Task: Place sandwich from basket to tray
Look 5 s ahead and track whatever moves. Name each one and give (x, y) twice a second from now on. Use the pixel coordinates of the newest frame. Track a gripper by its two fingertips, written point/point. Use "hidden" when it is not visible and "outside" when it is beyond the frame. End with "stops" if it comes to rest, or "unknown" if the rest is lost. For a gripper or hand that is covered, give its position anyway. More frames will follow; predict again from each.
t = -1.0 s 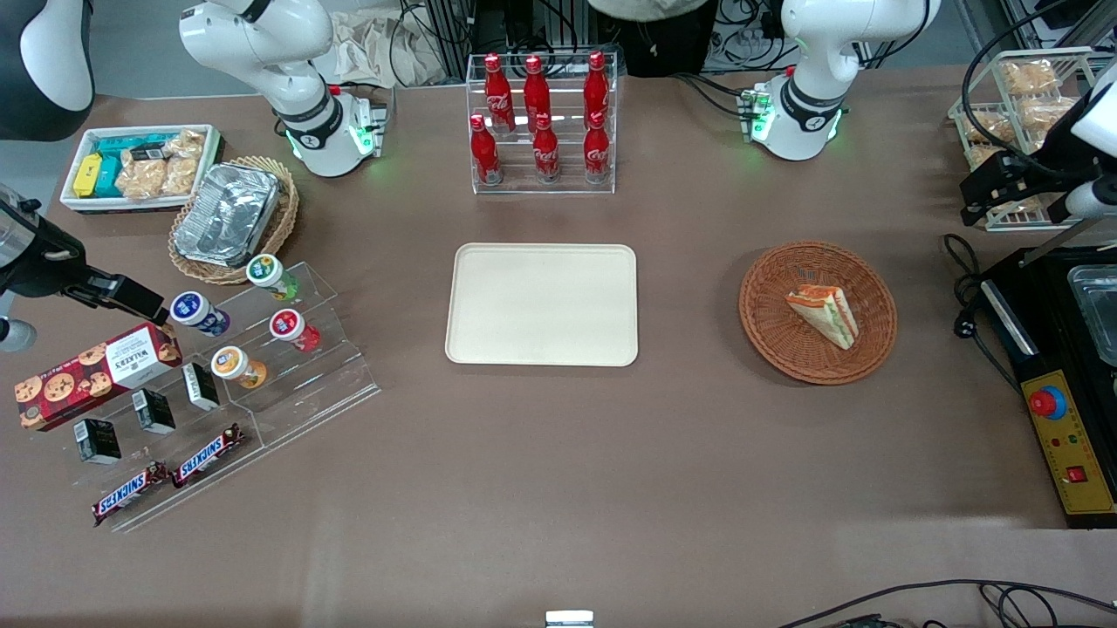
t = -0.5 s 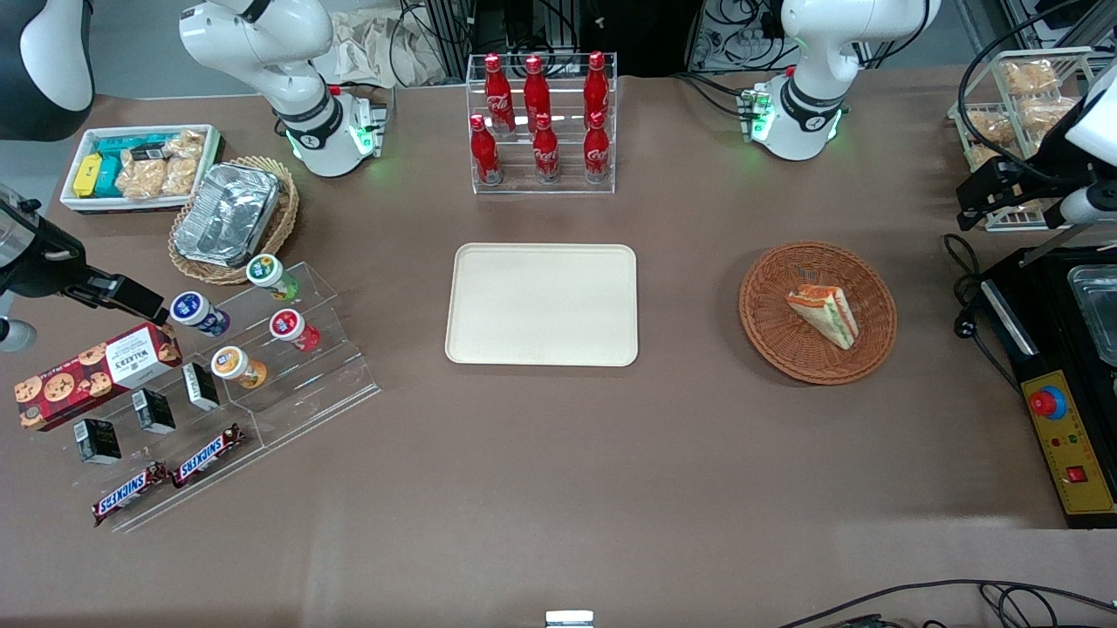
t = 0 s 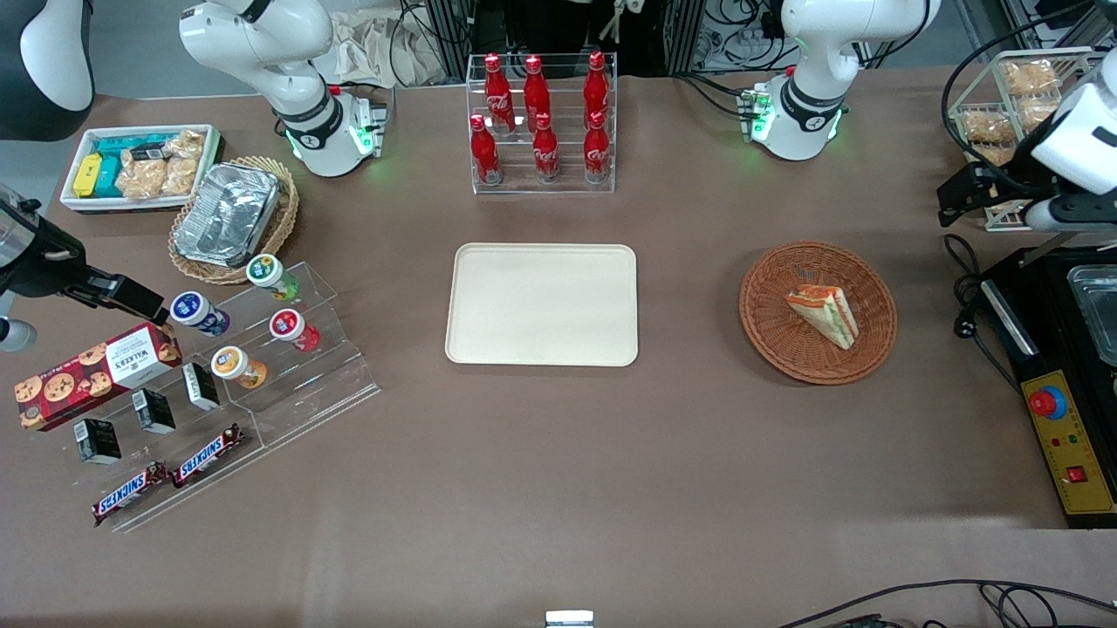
wrapped triangular sandwich: (826, 314) (826, 314) (826, 314) (826, 314) (826, 314) (826, 314) (826, 314) (826, 314) (833, 312) (868, 289) (915, 270)
gripper: (942, 222)/(1015, 220) (905, 220)/(967, 217) (883, 254)/(935, 239) (856, 287)/(897, 262) (835, 307)/(870, 277) (822, 323)/(853, 292) (817, 319)/(846, 289) (815, 318)/(838, 293) (827, 314)/(834, 306) (869, 285)/(875, 279) (920, 260)/(928, 254)

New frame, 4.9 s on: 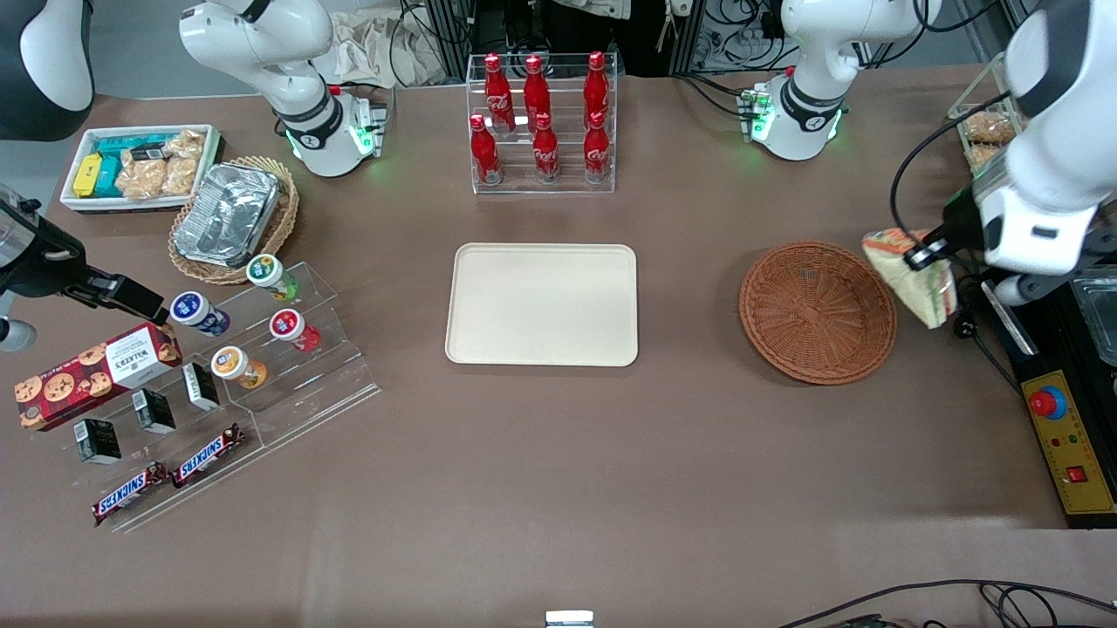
wrapped triangular sandwich: (913, 274) (914, 252) (812, 251) (698, 267) (626, 291) (609, 303) (608, 308) (608, 313) stops
gripper: (912, 266)/(920, 261) (908, 236)/(919, 233) (801, 226)/(812, 224) (680, 239)/(690, 237) (611, 265)/(620, 264) (599, 280)/(607, 279) (600, 294)/(607, 295) (597, 301)/(612, 302) (597, 293)/(645, 297) (674, 276)/(735, 275) (831, 299)/(902, 299)

